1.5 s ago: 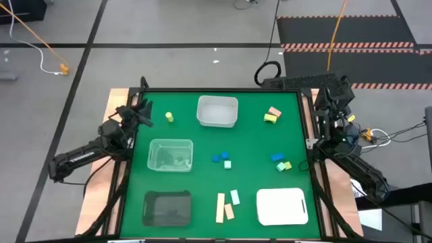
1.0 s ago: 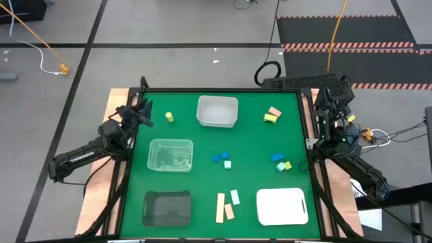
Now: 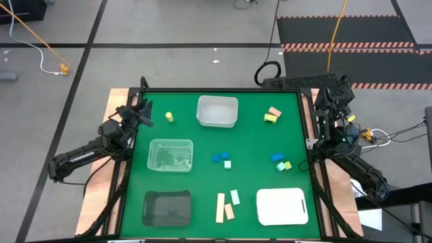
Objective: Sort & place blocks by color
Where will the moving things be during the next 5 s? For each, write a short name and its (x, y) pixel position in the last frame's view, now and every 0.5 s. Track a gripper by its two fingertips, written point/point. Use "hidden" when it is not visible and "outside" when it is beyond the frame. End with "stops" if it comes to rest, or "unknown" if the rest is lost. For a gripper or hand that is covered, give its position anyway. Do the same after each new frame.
robot's left gripper: (148, 99)/(153, 102) (148, 99)/(153, 102) (148, 99)/(153, 102) (148, 99)/(153, 102) (148, 99)/(153, 102) (147, 99)/(152, 101) (148, 99)/(151, 100) (149, 101)/(153, 102) (151, 100)/(154, 103) (157, 97)/(162, 101) (163, 104)/(169, 105)

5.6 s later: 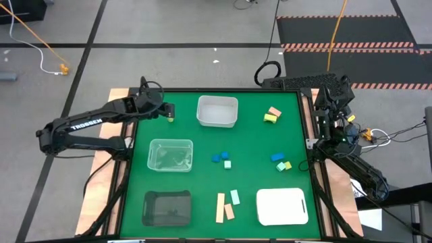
yellow cylinder block: (169, 117) (169, 117) hidden hidden (169, 117) (169, 117) (169, 117) hidden (196, 107) hidden hidden
robot's left gripper: (164, 107)/(171, 107) (170, 108)/(176, 107) (174, 121)/(181, 121) (162, 111)/(173, 113) (163, 113)/(173, 115) (165, 116)/(171, 118) (170, 117)/(174, 118) (181, 103)/(185, 104) (196, 103)/(199, 105) (188, 136)/(189, 140) (165, 151)/(169, 155)

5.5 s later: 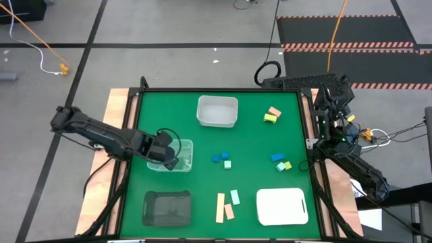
yellow cylinder block: hidden (178, 156) (182, 160) (184, 162) stops
robot's left gripper: (166, 151)/(171, 156) (168, 149)/(174, 154) (189, 138)/(191, 144) (194, 122)/(195, 128) (194, 120)/(195, 125) (193, 111)/(195, 116) (191, 112)/(194, 117) stops
robot's right gripper: (316, 87)/(318, 86) (316, 87)/(318, 86) (316, 87)/(318, 86) (318, 87)/(320, 86) (317, 88)/(317, 86) (296, 86)/(298, 83) (272, 90)/(275, 88) (268, 112)/(274, 107) (266, 119)/(270, 112) (263, 122)/(266, 114) (266, 125)/(269, 118)

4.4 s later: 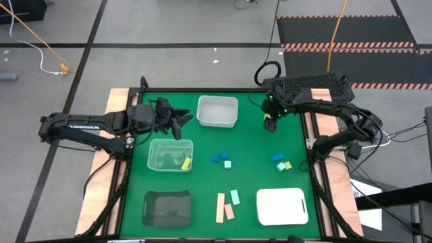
yellow arch block: (270, 118) (269, 119) (265, 117) (257, 113) (241, 105) (234, 101) (226, 99) (218, 97) (212, 96) (212, 97) (211, 102)
robot's left gripper: (190, 111)/(193, 116) (189, 113)/(193, 117) (189, 113)/(192, 118) (190, 107)/(193, 111) (205, 101)/(208, 107) (209, 99)/(215, 110) (208, 96)/(216, 107) (208, 93)/(217, 104) (209, 95)/(217, 106) (211, 99)/(215, 105) (212, 104)/(215, 109)
robot's right gripper: (263, 121)/(266, 114) (266, 124)/(268, 117) (268, 123)/(269, 122) (253, 111)/(254, 110) (237, 102)/(237, 101) (230, 97)/(231, 96) (213, 91)/(214, 90) (212, 92)/(213, 91) (210, 93)/(211, 92) (209, 95)/(210, 95) (207, 101)/(208, 100)

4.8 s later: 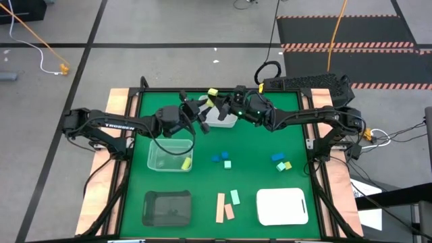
yellow arch block: (211, 97) (211, 108) (220, 127) (219, 128) (219, 130) (219, 128) (214, 136) (193, 149) hidden hidden (178, 155)
robot's left gripper: (212, 100)/(215, 104) (210, 110)/(215, 117) (213, 121)/(215, 130) (218, 125)/(219, 134) (221, 128)/(222, 135) (221, 129)/(222, 135) (216, 124)/(218, 129) (197, 144)/(199, 148) (171, 147)/(174, 151) (170, 147)/(174, 151) (168, 146)/(176, 154)
robot's right gripper: (208, 97)/(209, 96) (209, 107)/(210, 105) (217, 127)/(218, 125) (215, 128)/(215, 127) (216, 131)/(216, 129) (221, 135)/(221, 127) (247, 124)/(250, 116) (268, 113)/(273, 108) (267, 115)/(273, 110) (270, 115)/(277, 111) (271, 119)/(277, 115)

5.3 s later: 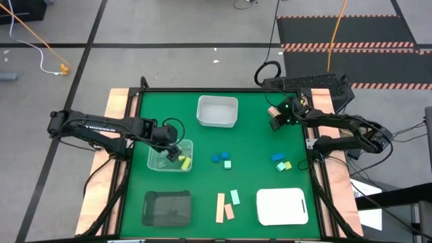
light orange rectangular block: (274, 112) (267, 108) (254, 109) (240, 115) (229, 128) (222, 133) (219, 134) (214, 140) (200, 155) (190, 182) (179, 209)
robot's left gripper: (170, 147)/(179, 154) (192, 139)/(199, 146) (207, 114)/(209, 128) (207, 103)/(210, 119) (215, 114)/(214, 130) (221, 125)/(218, 141) (223, 133)/(221, 142) (222, 128)/(222, 134) (201, 157)/(202, 161) (176, 206)/(178, 210) (175, 207)/(178, 211)
robot's right gripper: (274, 122)/(277, 120) (266, 118)/(269, 117) (253, 111)/(253, 110) (241, 122)/(240, 120) (232, 137)/(231, 136) (225, 138)/(225, 138) (224, 139)/(223, 139) (230, 131)/(228, 131) (241, 128)/(239, 124) (244, 135)/(244, 129) (242, 137)/(243, 129)

